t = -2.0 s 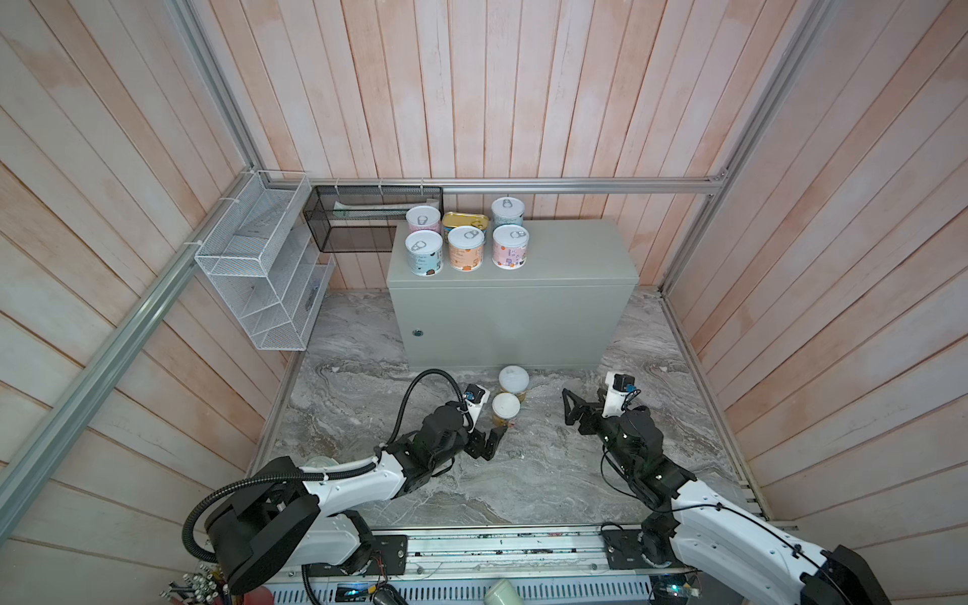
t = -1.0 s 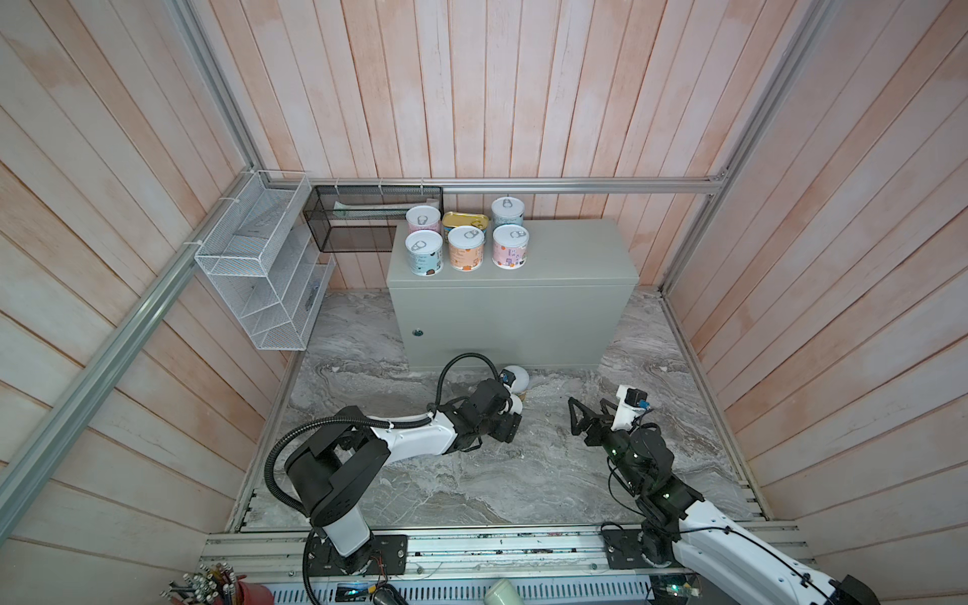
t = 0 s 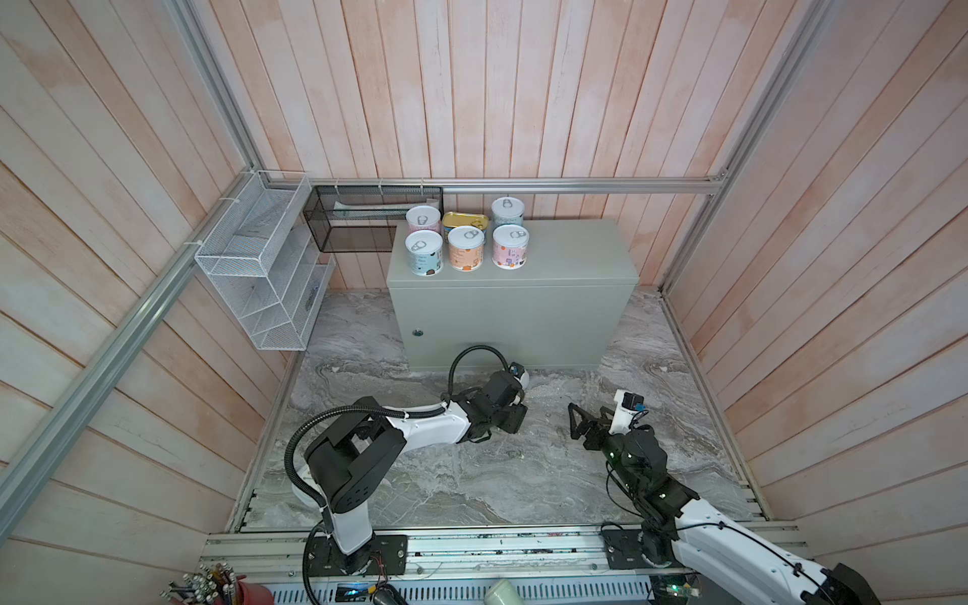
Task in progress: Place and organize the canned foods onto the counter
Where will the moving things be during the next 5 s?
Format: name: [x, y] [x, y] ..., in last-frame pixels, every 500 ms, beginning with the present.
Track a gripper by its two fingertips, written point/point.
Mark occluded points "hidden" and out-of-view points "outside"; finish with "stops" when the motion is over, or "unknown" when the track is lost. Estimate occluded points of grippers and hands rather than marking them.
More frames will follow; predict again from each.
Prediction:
robot's left gripper: [501, 401]/[523, 413] [494, 405]/[515, 417] [489, 402]/[511, 413] [498, 393]/[521, 402] [514, 396]/[537, 407] [521, 400]/[544, 410] [528, 402]/[551, 412] [531, 403]/[554, 413] stops
robot's right gripper: [571, 405]/[601, 409] [561, 409]/[589, 406] [547, 420]/[574, 409] [537, 432]/[563, 414] [535, 434]/[561, 414] [537, 429]/[564, 409] [537, 427]/[563, 407] [530, 429]/[555, 410] stops

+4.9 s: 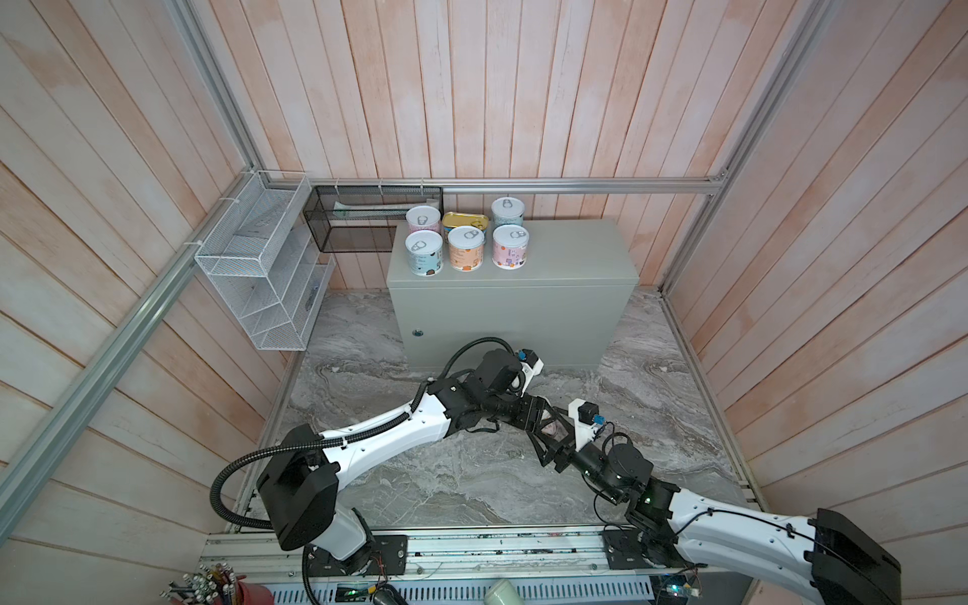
small orange can with white lid: [538, 416] [538, 417] [540, 417] [545, 413] [550, 411] [550, 406] [542, 391] [523, 371] [525, 335] [574, 256] [561, 242]
robot's left gripper: [533, 410]/[555, 418] [531, 412]/[554, 420] [531, 412]/[553, 421] [528, 411]/[560, 423] [527, 411]/[560, 423] [487, 411]/[521, 422] [459, 404]/[493, 416] [452, 410]/[487, 419] stops
robot's right gripper: [528, 426]/[553, 409] [526, 427]/[549, 410] [525, 426]/[545, 411] [533, 419]/[554, 408] [539, 417]/[560, 409] [542, 413]/[564, 406] [531, 397]/[553, 391] [511, 376]/[534, 369] [511, 342]/[536, 333] [558, 256]/[587, 257] [550, 229]/[579, 227]

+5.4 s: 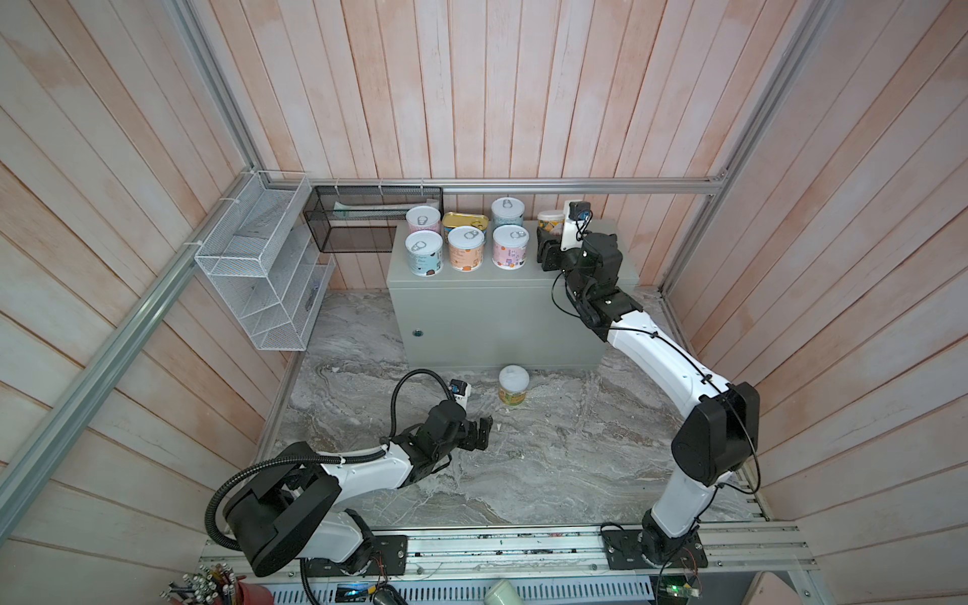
robot's left gripper: [457, 413]/[491, 421] [459, 415]/[492, 424] [461, 416]/[495, 425] [464, 417]/[497, 427] [467, 417]/[499, 428] [476, 399]/[509, 410] [486, 388]/[520, 398] [490, 377]/[524, 387] [501, 374]/[534, 389] stops
robot's right gripper: [537, 228]/[564, 225] [531, 214]/[565, 212] [541, 226]/[580, 226] [586, 289]/[629, 287] [585, 364]/[623, 365] [572, 395]/[604, 391] stops

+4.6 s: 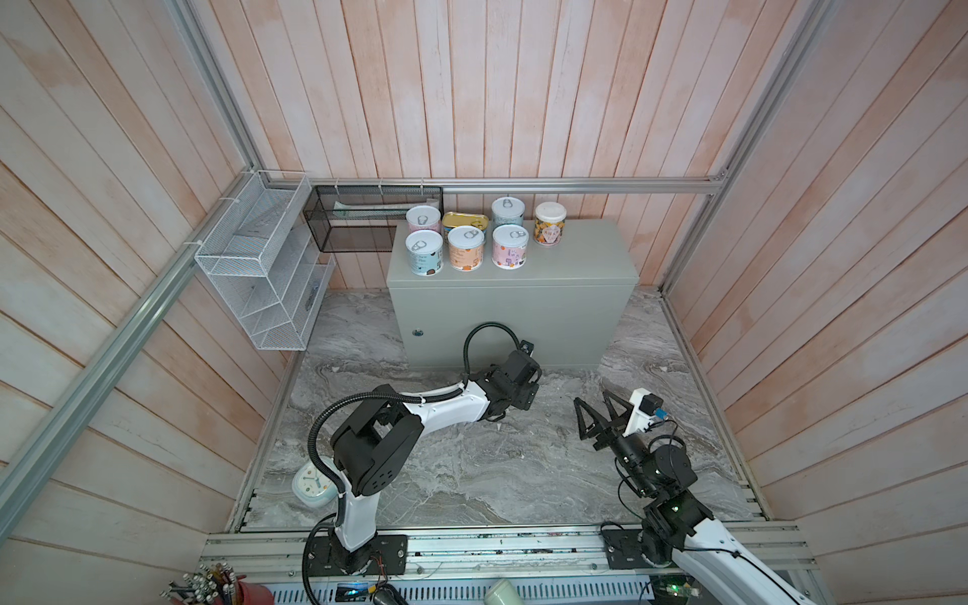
large yellow and green can: hidden hidden hidden hidden hidden [502, 405] [508, 413] [514, 419] [522, 423] [527, 423] [534, 423]
robot's left gripper: [503, 376]/[530, 389] [502, 379]/[527, 391] [490, 392]/[516, 405] [491, 394]/[517, 407] [483, 387]/[510, 398] [484, 393]/[511, 404] [494, 402]/[520, 414] [498, 408]/[523, 421] [503, 410]/[528, 424] [513, 412]/[537, 425] [518, 409]/[542, 422]
robot's right gripper: [577, 399]/[604, 393] [575, 401]/[602, 393] [575, 401]/[601, 393] [572, 404]/[598, 396] [545, 429]/[571, 416] [528, 429]/[555, 412] [521, 428]/[547, 410] [514, 434]/[540, 412] stops

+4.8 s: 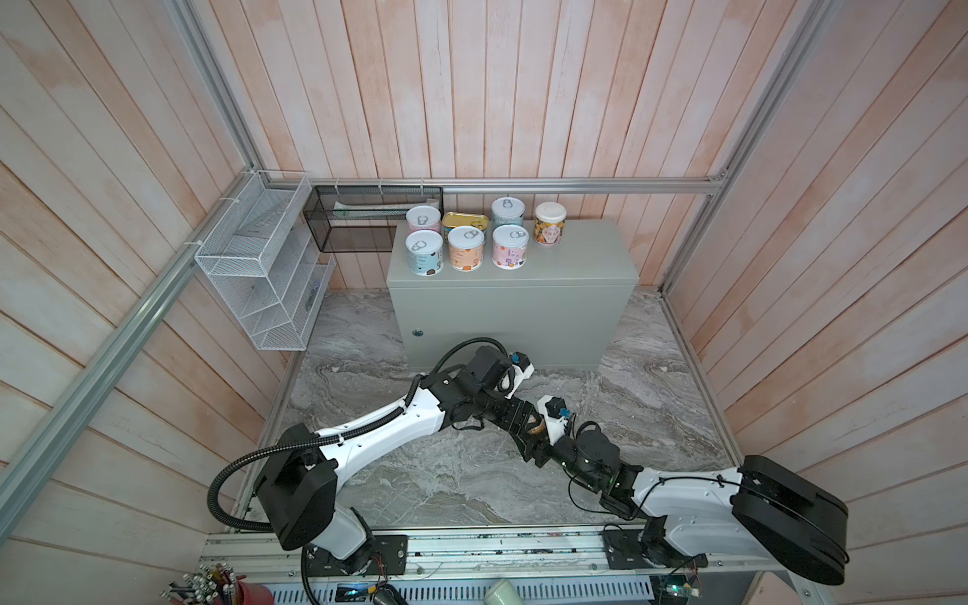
large yellow and green can: [529, 423] [540, 422] [550, 420] [559, 412] [566, 382] [567, 290] [569, 245] [561, 244] stops
robot's left gripper: [515, 409]/[539, 422] [522, 408]/[546, 422] [509, 405]/[541, 419] [488, 397]/[521, 410] [467, 404]/[500, 420] [467, 401]/[499, 417] [464, 400]/[497, 415] [463, 400]/[496, 415] [462, 402]/[495, 416] [457, 400]/[491, 413] [416, 369]/[454, 371]
robot's right gripper: [509, 427]/[530, 409] [517, 425]/[539, 409] [529, 420]/[554, 409] [540, 415]/[566, 406] [542, 388]/[570, 379] [536, 296]/[567, 286] [548, 241]/[578, 233] [535, 233]/[566, 226] [539, 231]/[576, 221] [596, 269]/[642, 260] [624, 355]/[669, 362]

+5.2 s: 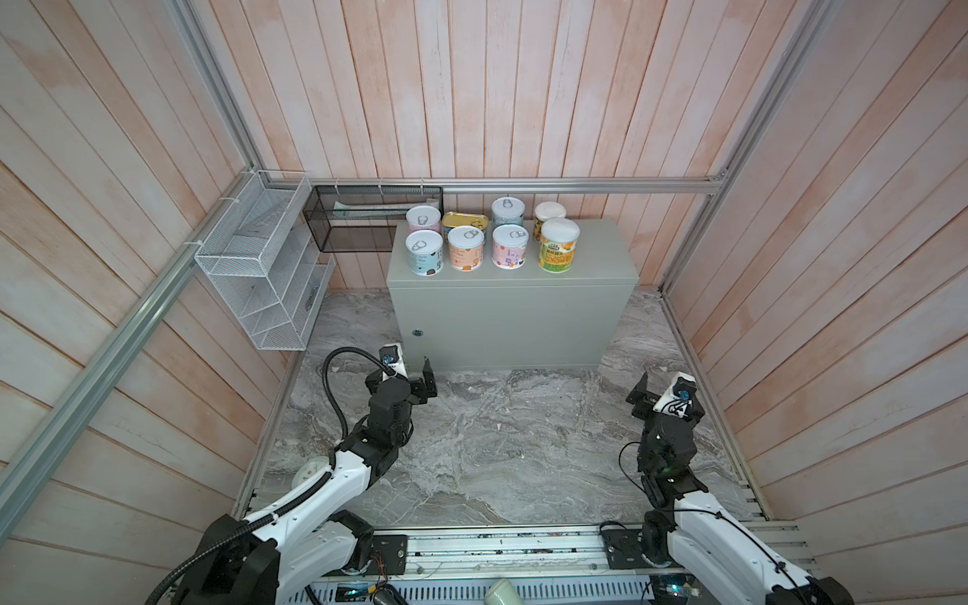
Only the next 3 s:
robot's left gripper: [387, 366]/[427, 362] [356, 372]/[393, 367] [347, 369]/[385, 363] [351, 369]/[388, 364] stops
robot's right gripper: [646, 373]/[689, 390] [662, 382]/[699, 405] [654, 368]/[689, 388] [643, 363]/[681, 379] [628, 366]/[667, 376] stops

